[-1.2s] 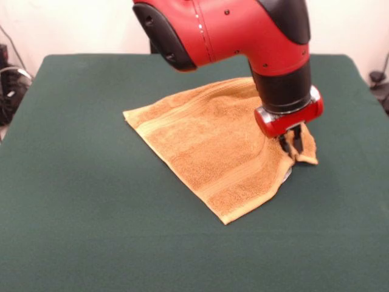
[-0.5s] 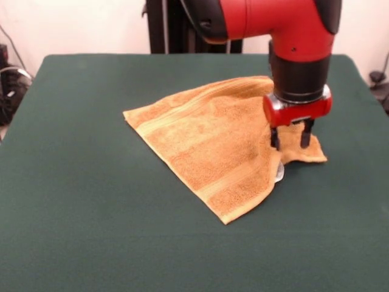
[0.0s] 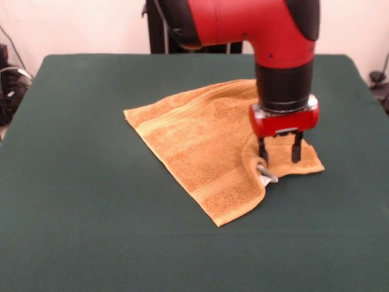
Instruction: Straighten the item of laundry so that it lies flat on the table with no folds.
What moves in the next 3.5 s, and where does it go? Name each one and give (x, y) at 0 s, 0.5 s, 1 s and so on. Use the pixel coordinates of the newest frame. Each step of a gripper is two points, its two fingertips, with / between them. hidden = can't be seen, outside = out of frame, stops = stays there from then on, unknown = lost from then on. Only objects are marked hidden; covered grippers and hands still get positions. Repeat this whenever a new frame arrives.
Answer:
gripper: (298, 163)/(274, 167) (296, 157)/(271, 160) (323, 131)/(297, 134) (334, 124)/(306, 127) (282, 155)/(256, 157) (269, 164)/(245, 164) (268, 170)/(244, 171) (260, 174)/(236, 175)

